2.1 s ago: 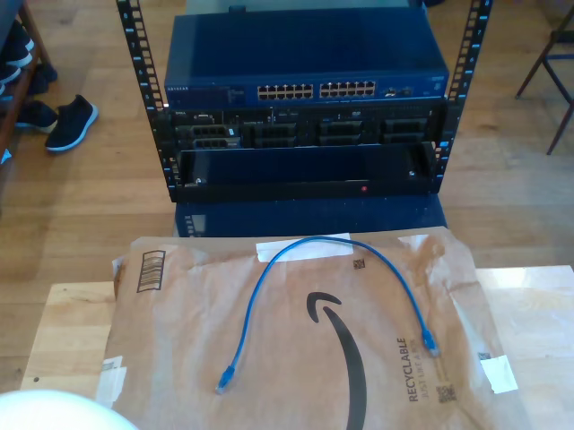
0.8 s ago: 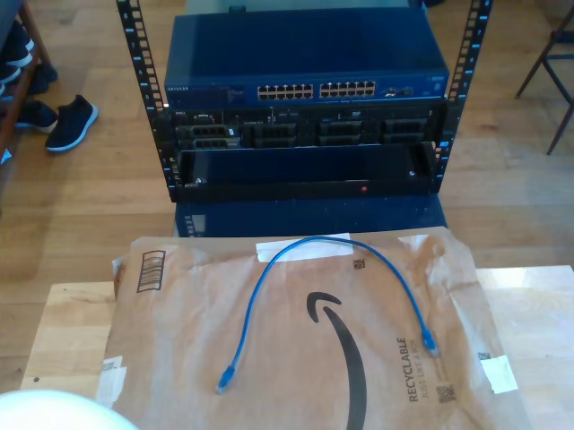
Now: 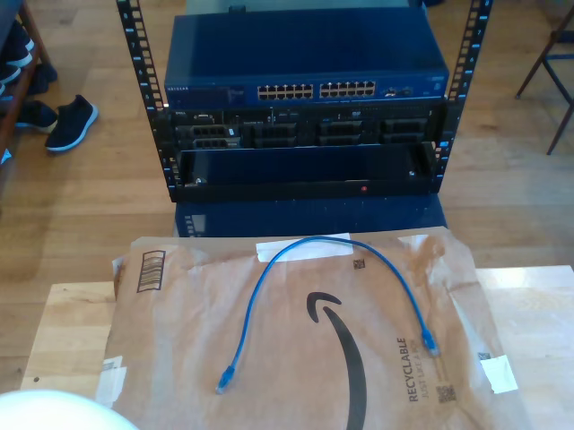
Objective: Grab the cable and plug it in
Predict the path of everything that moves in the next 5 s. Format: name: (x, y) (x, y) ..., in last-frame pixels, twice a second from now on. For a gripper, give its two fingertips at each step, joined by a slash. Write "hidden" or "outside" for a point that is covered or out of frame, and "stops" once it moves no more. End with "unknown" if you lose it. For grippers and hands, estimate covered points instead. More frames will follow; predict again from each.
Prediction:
blue ethernet cable: (309, 239) (309, 239) (309, 239) (309, 239) (309, 239) (309, 239) (309, 239) (309, 239) (311, 240) (375, 275) (452, 309)
robot's left gripper: outside outside outside outside outside/(16, 428) outside/(76, 384) outside/(92, 383) outside/(93, 385) outside/(94, 386) (87, 409)/(104, 350) (176, 285)/(186, 234)
robot's right gripper: outside outside outside outside outside (321, 305)/(365, 351) (242, 310)/(282, 347) (241, 321)/(279, 348) (245, 332)/(277, 352) (249, 313)/(252, 316) (333, 286)/(334, 291)

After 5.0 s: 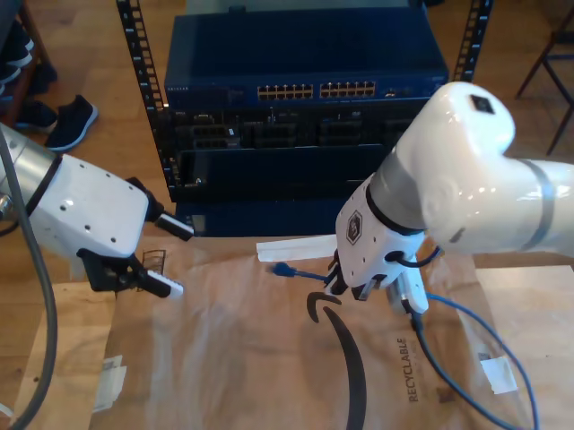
blue ethernet cable: (457, 307) (399, 316) (378, 311) (376, 311) (377, 309) (377, 309) (378, 308) (372, 310) (356, 305) (349, 280) (318, 289)
robot's left gripper: (174, 290)/(186, 239) (207, 257)/(221, 204) (220, 242)/(229, 201) (233, 233)/(238, 207) (234, 241)/(239, 217) (219, 235)/(224, 213) (222, 232)/(225, 218) (226, 223)/(227, 214) (225, 226)/(226, 222) (188, 179)/(193, 179) (178, 191)/(184, 192)
robot's right gripper: (337, 285)/(338, 290) (296, 267)/(296, 271) (285, 260)/(285, 265) (286, 257)/(286, 262) (287, 255)/(287, 260) (290, 253)/(290, 258) (290, 253)/(290, 258) (289, 254)/(289, 259) (305, 166)/(306, 222) (325, 109)/(320, 192) (251, 114)/(253, 204)

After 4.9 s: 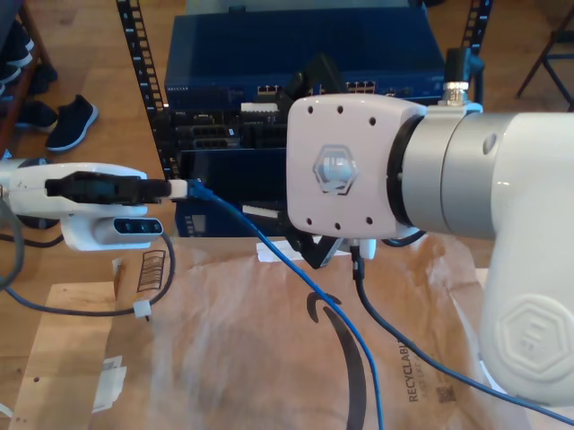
blue ethernet cable: (318, 291) (314, 280) (317, 281) (344, 272) (350, 271) (352, 271) (355, 273) (357, 274) (360, 274) stops
robot's left gripper: (182, 191)/(188, 192) (163, 174)/(169, 175) (163, 176)/(170, 176) (185, 162)/(192, 162) (183, 146)/(190, 146) (184, 148)/(191, 148) (186, 149)/(193, 150) (186, 150)/(193, 150) (194, 150)/(201, 150) stops
robot's right gripper: (252, 113)/(254, 204) (224, 136)/(227, 226) (211, 124)/(211, 210) (213, 123)/(210, 205) (216, 123)/(213, 187) (213, 128)/(211, 182) (213, 128)/(211, 174) (212, 132)/(211, 169) (211, 136)/(210, 165) stops

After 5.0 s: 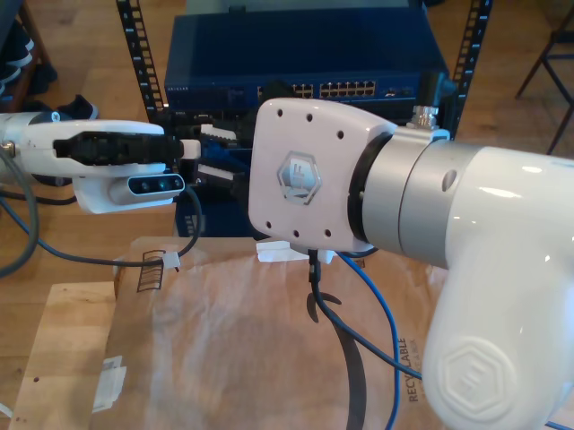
blue ethernet cable: (362, 275) (396, 262) (430, 273) (476, 299) (493, 305) (486, 292) (478, 279) (472, 267) (467, 262) (466, 273) (466, 278)
robot's left gripper: (195, 151)/(202, 152) (191, 155)/(202, 155) (130, 169)/(165, 164) (20, 336)/(49, 306) outside outside outside outside stops
robot's right gripper: (213, 136)/(211, 163) (216, 128)/(214, 142) (252, 123)/(251, 136) (376, 141)/(374, 150) (421, 163)/(421, 171) (424, 157)/(424, 164) (398, 135)/(398, 142) (383, 123)/(383, 130) (371, 115)/(372, 122) (361, 136)/(363, 144) (366, 145)/(368, 152)

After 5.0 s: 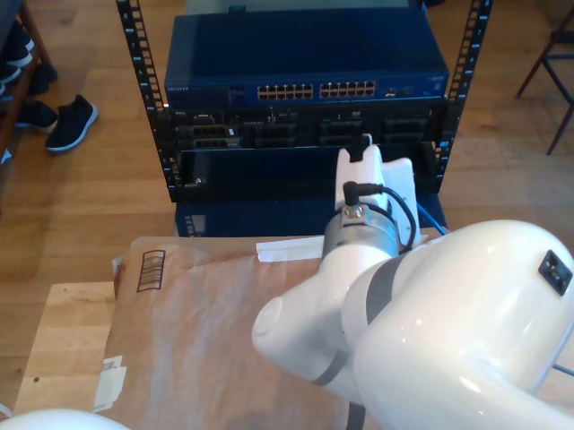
blue ethernet cable: (466, 278) (470, 284) (482, 283) (463, 266) (459, 261) (461, 260) (457, 258) (435, 250) (425, 239) (423, 233) (422, 230)
robot's right gripper: (366, 145)/(368, 152) (368, 151)/(370, 159) (375, 161)/(378, 169) (354, 126)/(357, 134) (371, 135)/(374, 143) (387, 118)/(387, 126) (391, 111)/(390, 118) (376, 104)/(374, 110) (383, 103)/(381, 108) (378, 97)/(377, 102) (373, 93)/(372, 99)

